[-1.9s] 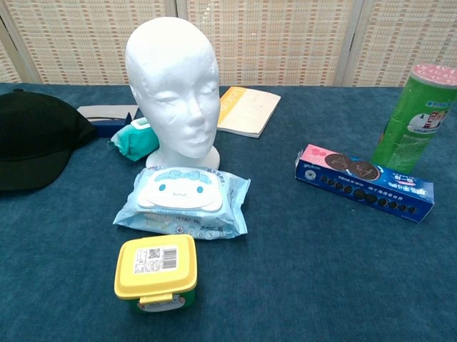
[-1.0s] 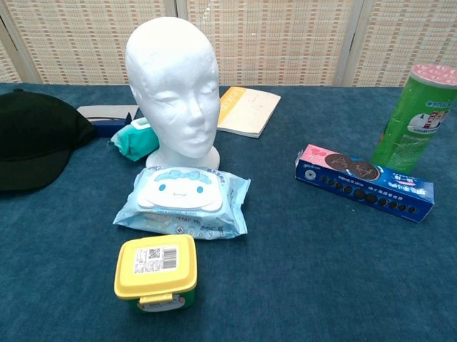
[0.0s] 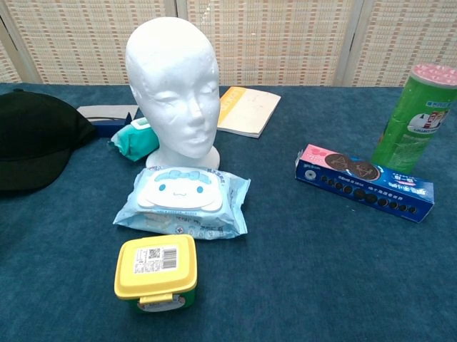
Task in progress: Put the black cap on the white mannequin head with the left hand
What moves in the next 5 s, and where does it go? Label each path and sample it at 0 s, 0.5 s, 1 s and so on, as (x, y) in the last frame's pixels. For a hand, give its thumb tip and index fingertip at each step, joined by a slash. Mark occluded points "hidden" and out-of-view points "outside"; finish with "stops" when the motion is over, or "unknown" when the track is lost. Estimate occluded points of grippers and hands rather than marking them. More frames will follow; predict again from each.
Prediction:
black baseball cap: (30, 138) (30, 138) (30, 138) (30, 138) (30, 138) (30, 138) (30, 138) (30, 137) (31, 131) (31, 128) (30, 126)

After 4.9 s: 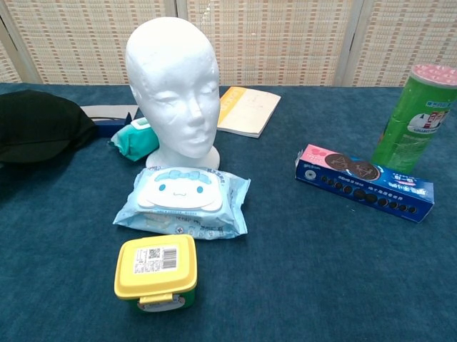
black baseball cap: (31, 127) (28, 124) (26, 124) (18, 120) (12, 112) (20, 85) (39, 47) (67, 14) (126, 0) (148, 13) (164, 30)

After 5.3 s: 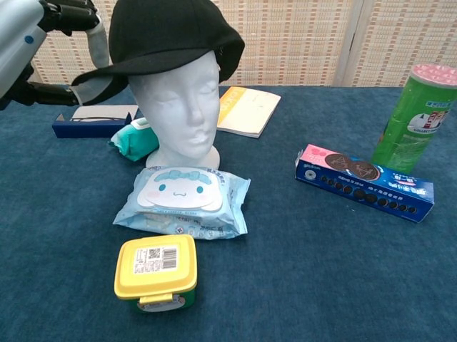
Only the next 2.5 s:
black baseball cap: (166, 44) (164, 50) (166, 54) stops
five-fingered robot hand: (111, 78)/(104, 69) (106, 91)/(114, 56) (106, 112)/(124, 0) (96, 121)/(116, 5) (44, 132)/(59, 26) outside

